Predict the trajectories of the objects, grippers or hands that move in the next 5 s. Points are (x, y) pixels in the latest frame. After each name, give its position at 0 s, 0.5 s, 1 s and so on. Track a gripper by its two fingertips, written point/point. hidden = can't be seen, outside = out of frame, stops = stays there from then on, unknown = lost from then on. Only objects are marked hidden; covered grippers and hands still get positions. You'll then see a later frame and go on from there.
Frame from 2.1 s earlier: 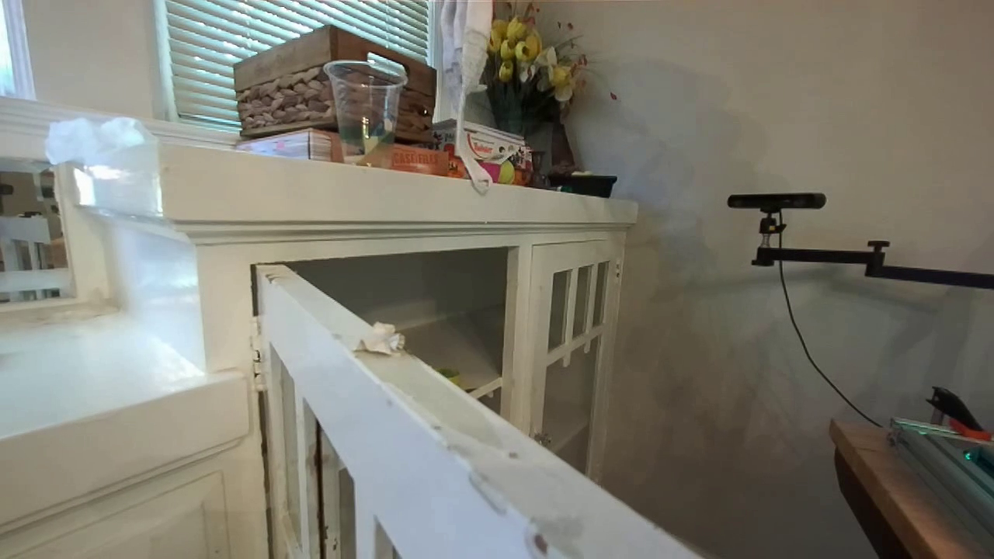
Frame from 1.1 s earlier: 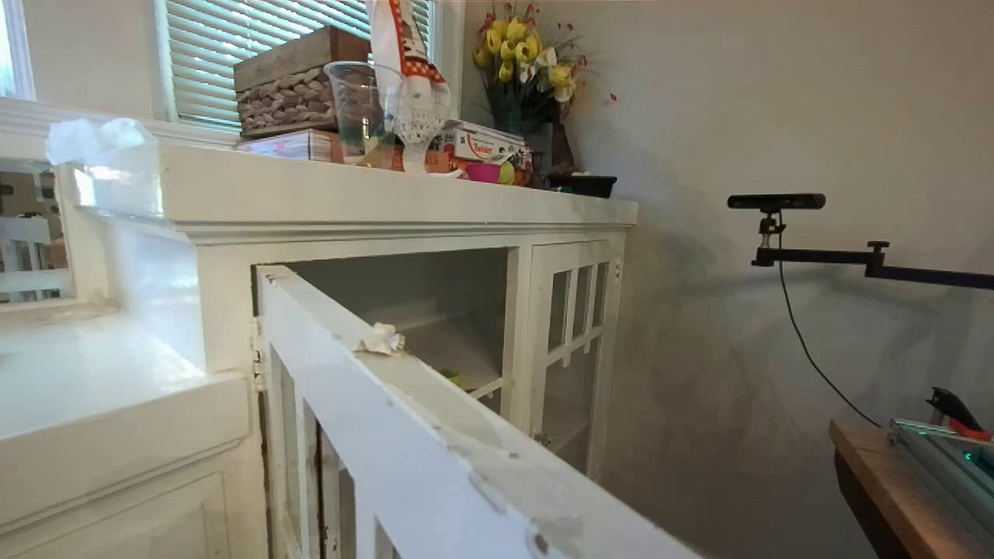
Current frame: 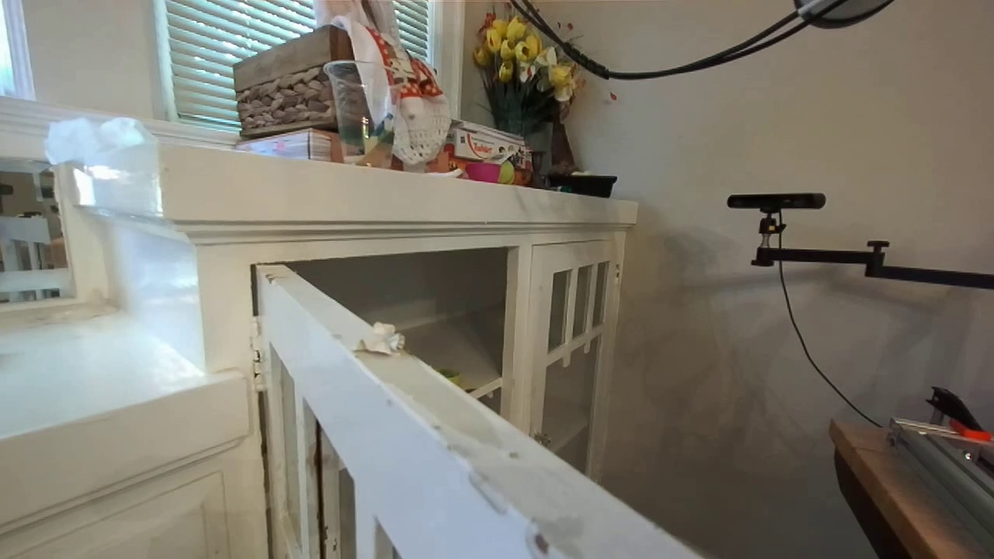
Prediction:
gripper: outside outside outside outside (474, 47)/(489, 30) (480, 102)/(490, 94) (476, 161)/(478, 158) (491, 174)/(490, 173) (495, 153)/(490, 151) (492, 138)/(484, 139) (480, 139)/(469, 143)

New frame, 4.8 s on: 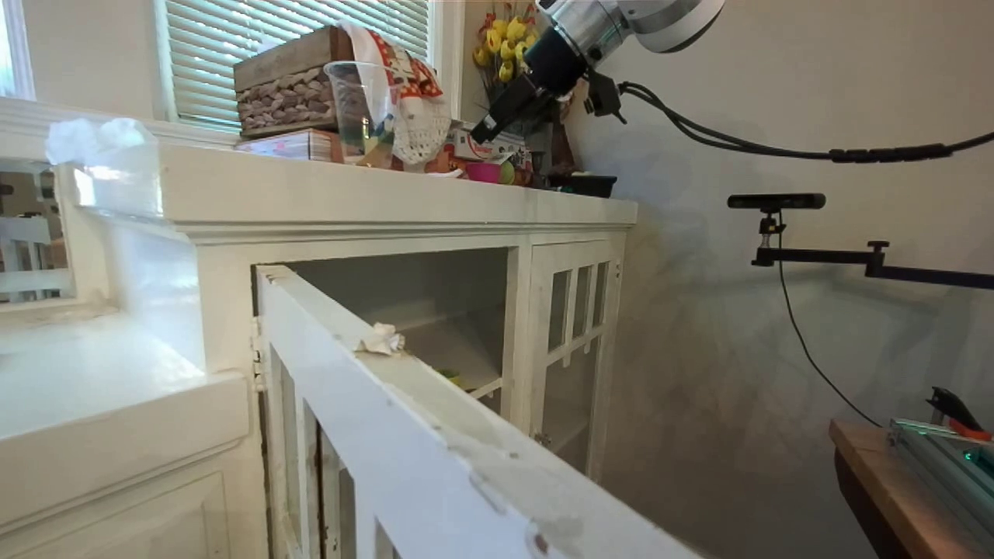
white towel with orange pattern and crochet top: (393, 87) (393, 87) (393, 87) (393, 87) (395, 86) (407, 80) (430, 60) (435, 42) (416, 30) (390, 22) (365, 31)
gripper: (485, 137)/(476, 140) (472, 142)/(459, 147) (456, 150)/(441, 156) (436, 152)/(426, 156) (429, 150)/(422, 153) (449, 120)/(446, 122) (492, 58)/(494, 58) (484, 7)/(485, 6) outside outside (366, 11)/(358, 14)

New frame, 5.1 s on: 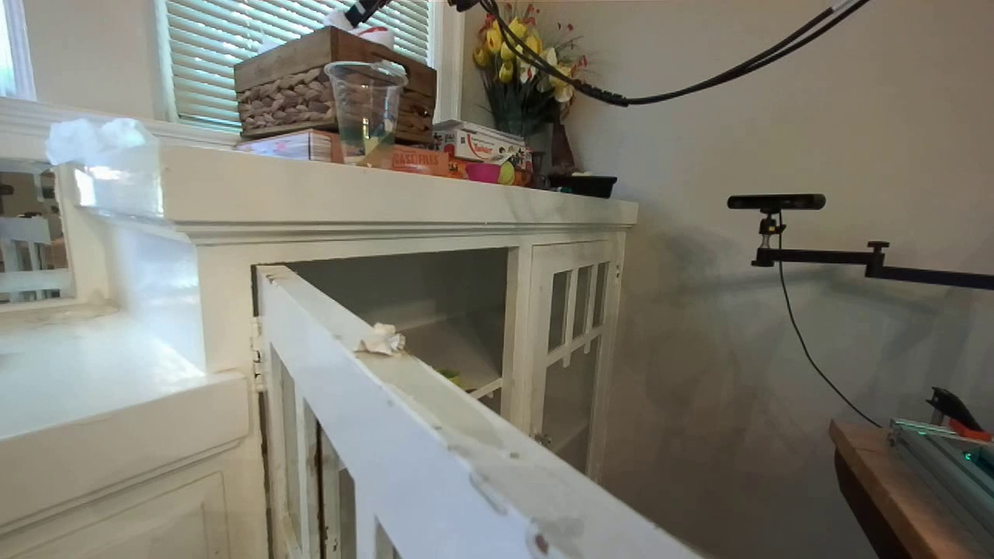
white towel with orange pattern and crochet top: (359, 36) (340, 41) (321, 47) (311, 52) (303, 56) stops
gripper: (359, 16)/(351, 19) (336, 17)/(329, 20) (324, 26)/(320, 31) (333, 53)/(332, 58) (348, 61)/(348, 64) (355, 35)/(354, 42) (372, 29)/(370, 39) (374, 66)/(372, 77) (373, 79)/(372, 82) (369, 74)/(369, 74) (364, 80)/(364, 80)

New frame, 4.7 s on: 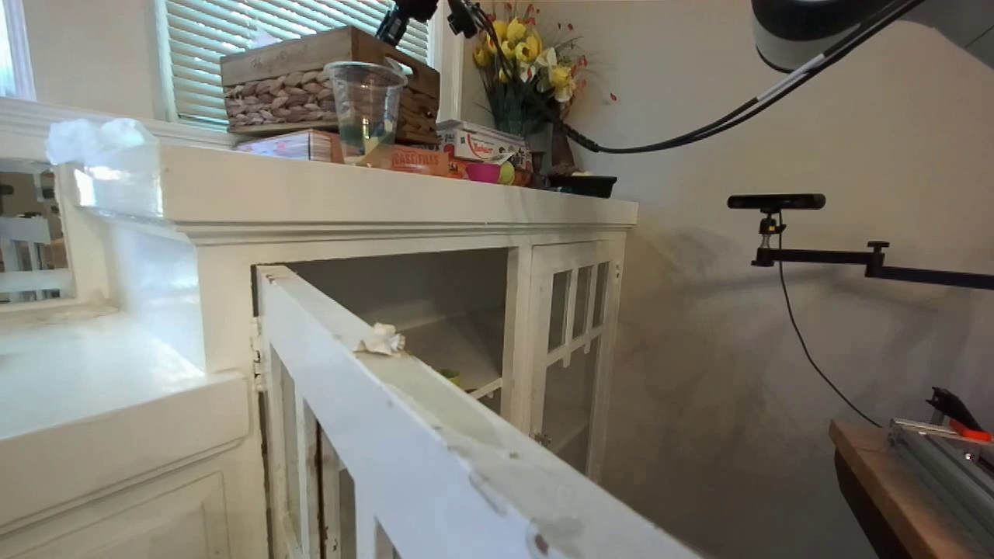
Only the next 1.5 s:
gripper: (366, 76)/(366, 76) (365, 80)/(365, 81) (382, 6)/(376, 10) outside

